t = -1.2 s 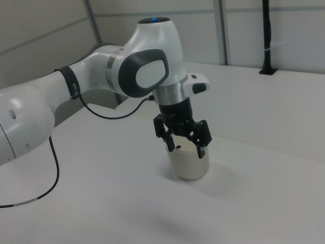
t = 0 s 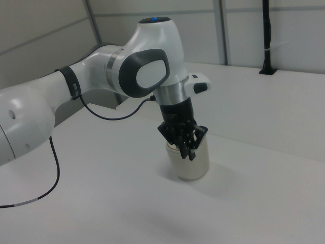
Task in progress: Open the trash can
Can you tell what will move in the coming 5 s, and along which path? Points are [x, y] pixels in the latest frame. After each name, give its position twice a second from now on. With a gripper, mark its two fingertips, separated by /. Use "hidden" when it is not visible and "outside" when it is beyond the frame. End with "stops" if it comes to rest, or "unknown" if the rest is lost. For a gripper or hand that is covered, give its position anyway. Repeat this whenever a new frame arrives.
cream trash can lid: [186, 139] [186, 139] [186, 139] [186, 139] [187, 133] [188, 126] [189, 119] stops
gripper: [194, 158]/[186, 156] [190, 157]/[190, 157] [194, 137]/[194, 137] [182, 129]/[181, 128] [187, 143]/[187, 143] [191, 138]/[191, 138] [197, 130]/[187, 128] [209, 141]/[183, 137] [210, 145]/[182, 140] [212, 151]/[183, 145] [212, 152]/[183, 146]

